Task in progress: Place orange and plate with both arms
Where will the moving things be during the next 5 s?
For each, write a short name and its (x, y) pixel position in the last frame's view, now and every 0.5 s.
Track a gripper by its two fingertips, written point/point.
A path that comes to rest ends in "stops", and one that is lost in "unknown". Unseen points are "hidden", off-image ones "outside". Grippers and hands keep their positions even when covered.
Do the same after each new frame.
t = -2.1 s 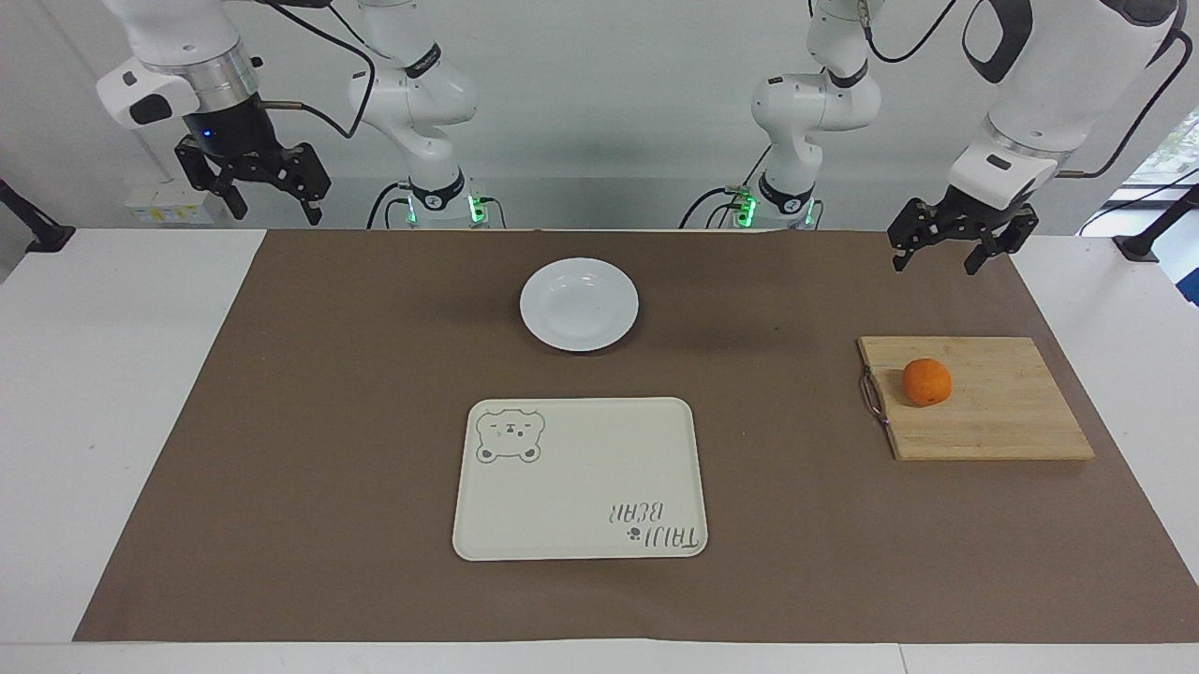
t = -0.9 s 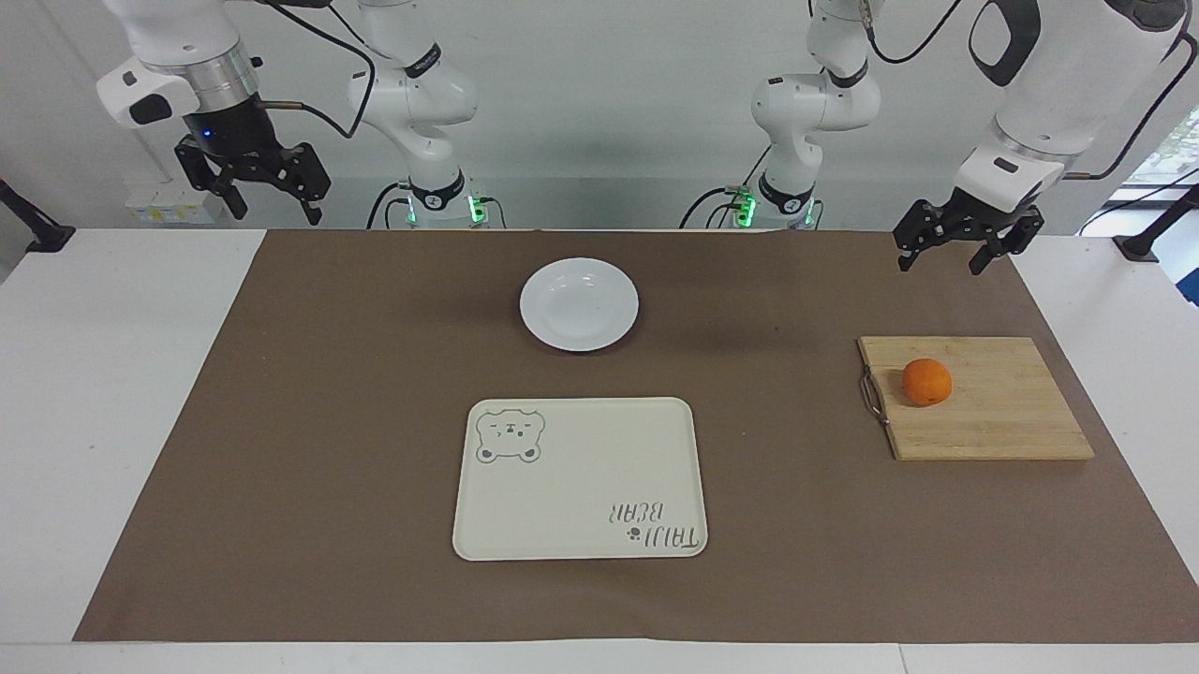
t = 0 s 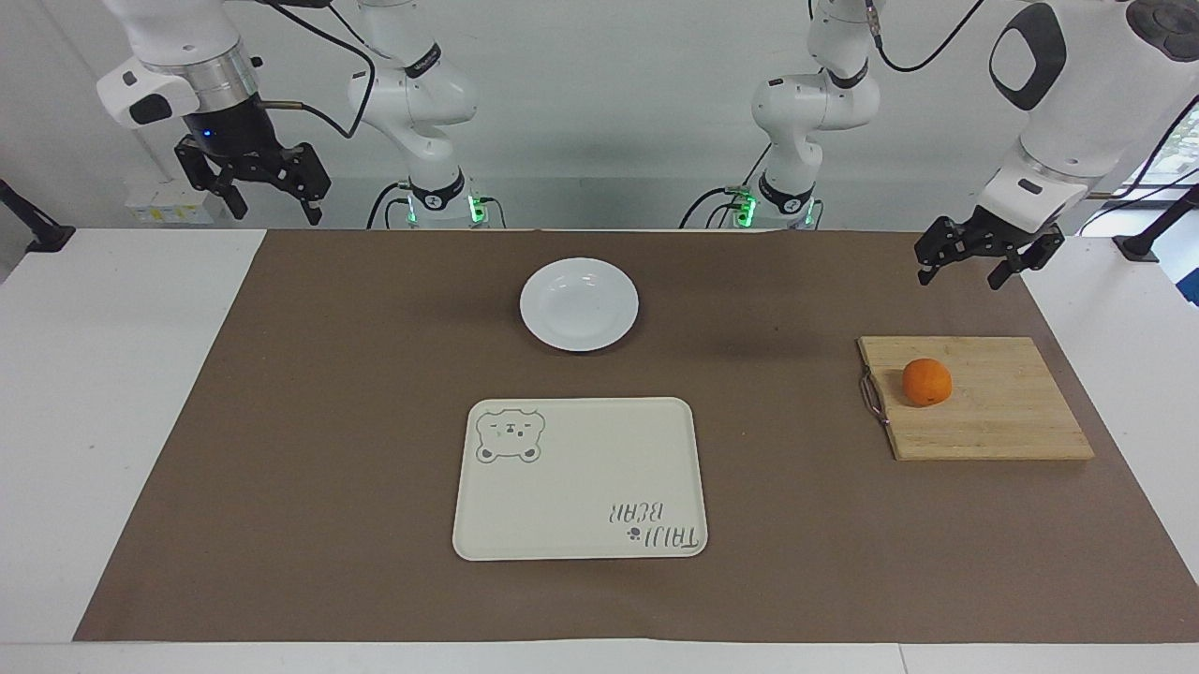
orange: (926, 382) (926, 382) (926, 382) (926, 382) (930, 385) (940, 373) (904, 349) (822, 331) (708, 319) (616, 288) (587, 292)
right gripper: (924, 283)/(995, 288) (940, 327)/(1010, 333) (927, 365)/(985, 368) (909, 381)/(960, 383) (905, 387)/(953, 381) (913, 375)/(966, 366) (876, 351)/(930, 341) (792, 333)/(846, 323) (682, 319)/(732, 312) (594, 290)/(639, 283) (566, 294)/(607, 288)

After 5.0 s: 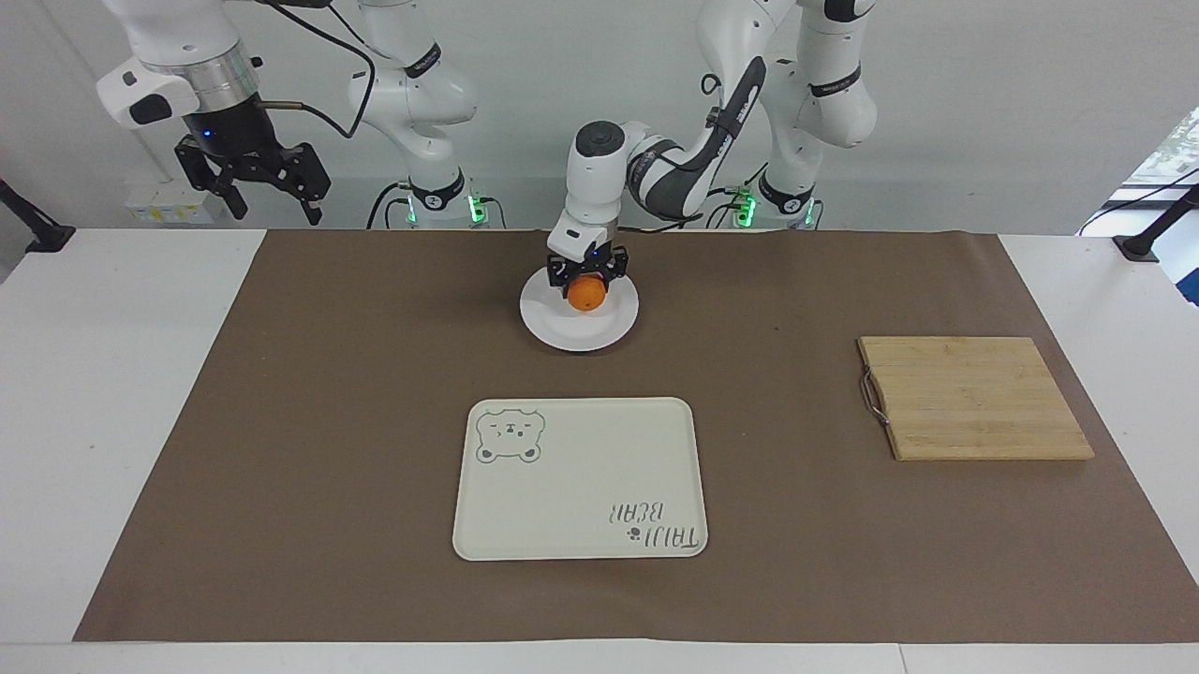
right gripper: (566, 294)/(607, 288) (590, 301)/(640, 296) (689, 319)/(745, 314) (798, 328)/(858, 326) (873, 303)/(941, 305) (896, 287)/(967, 291) stops

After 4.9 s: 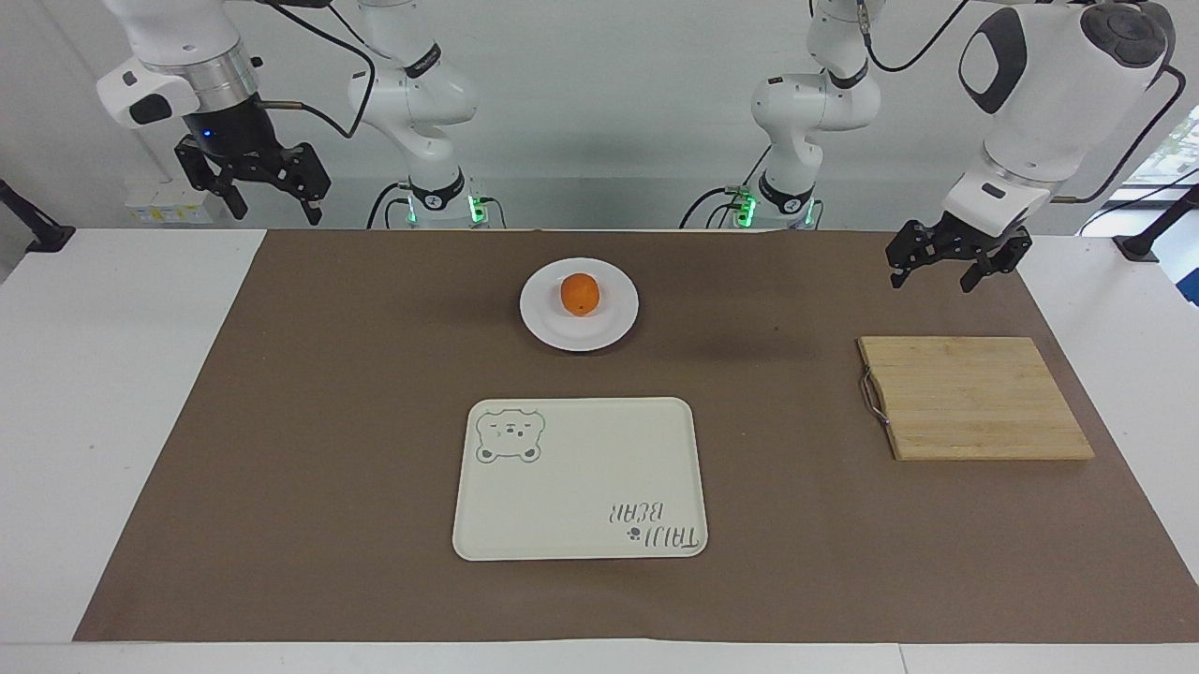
orange: (581, 294) (581, 294) (581, 294) (581, 294) (581, 294) (581, 294) (581, 294) (581, 294) (584, 293) (607, 318) (607, 326)
left gripper: (240, 217)/(315, 223) (240, 217)/(315, 223) (256, 219)/(333, 221) (336, 252)/(402, 242) (423, 298)/(472, 278) (480, 324)/(520, 299) (507, 335)/(539, 309) (523, 323)/(556, 298) (536, 317)/(555, 305) stops

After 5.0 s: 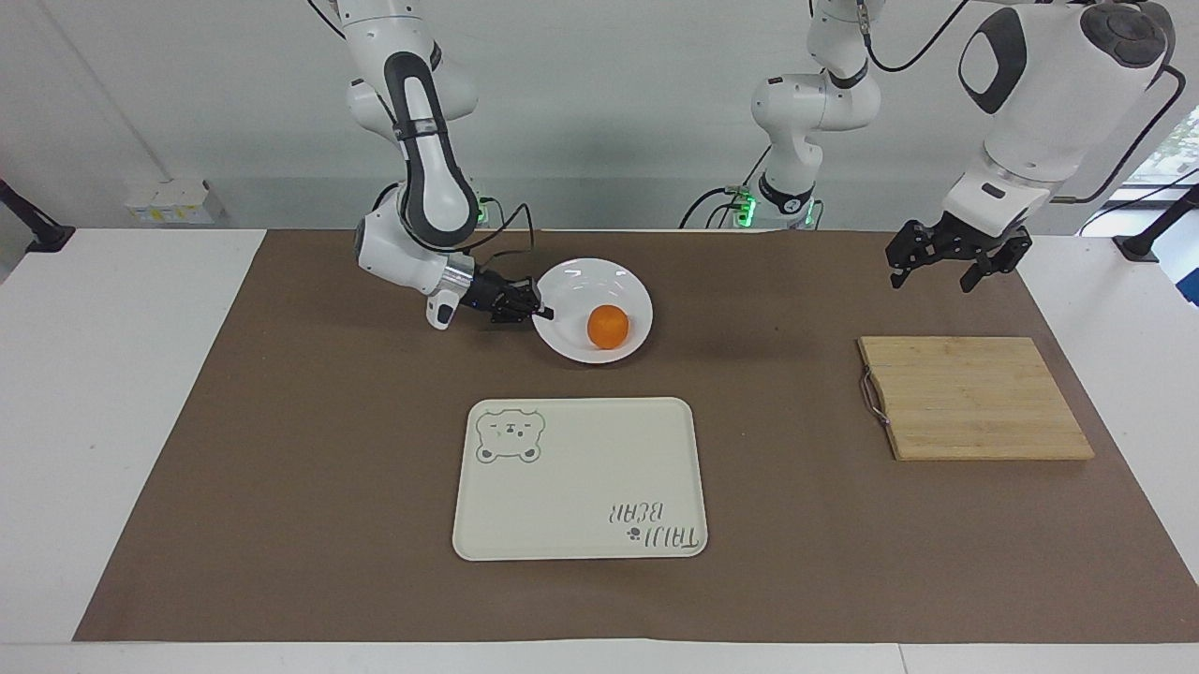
orange: (607, 326) (624, 318) (628, 357) (628, 416) (627, 465) stops
white plate: (592, 311) (596, 324) (597, 359) (596, 415) (596, 462) stops
left gripper: (543, 320)/(553, 315) (545, 333)/(556, 327) (541, 368)/(553, 363) (536, 418)/(547, 412) (536, 462)/(547, 456) (537, 469)/(550, 463) (532, 471)/(550, 461) (495, 459)/(535, 441) (421, 421)/(480, 410) (341, 352)/(410, 349) (285, 272)/(354, 276)

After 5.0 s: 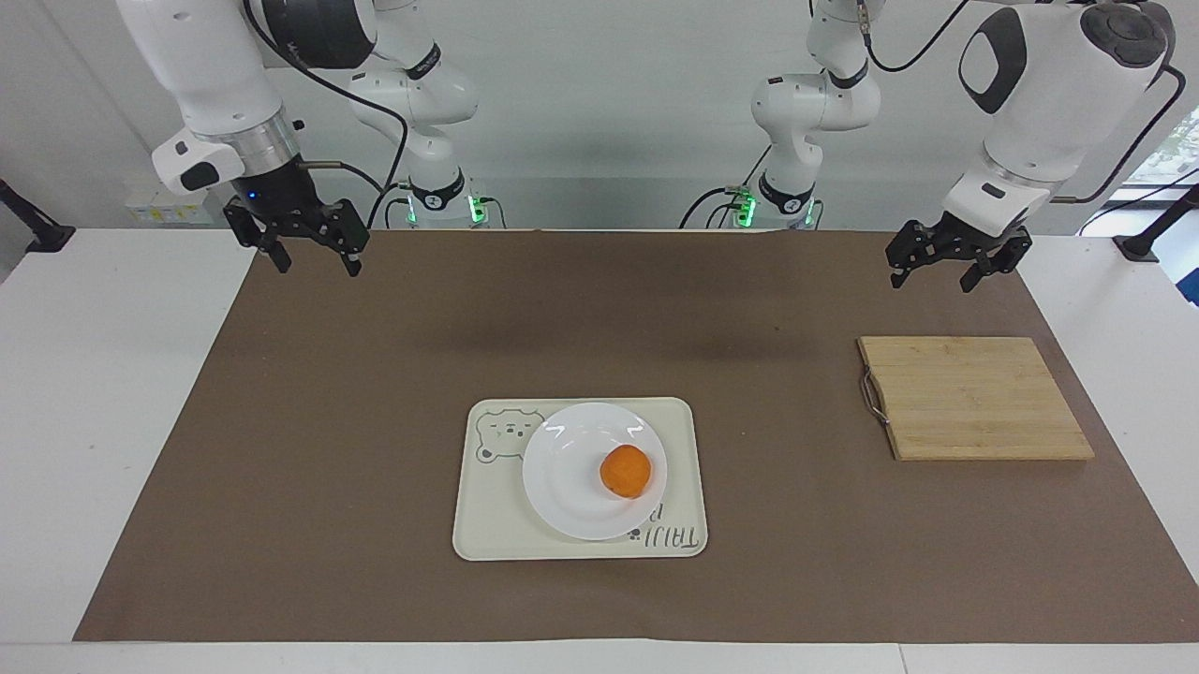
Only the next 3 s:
left gripper: (285, 271)/(354, 275) (269, 234)/(338, 238) (269, 226)/(339, 229) (260, 217)/(335, 221) (253, 210)/(328, 213) stops

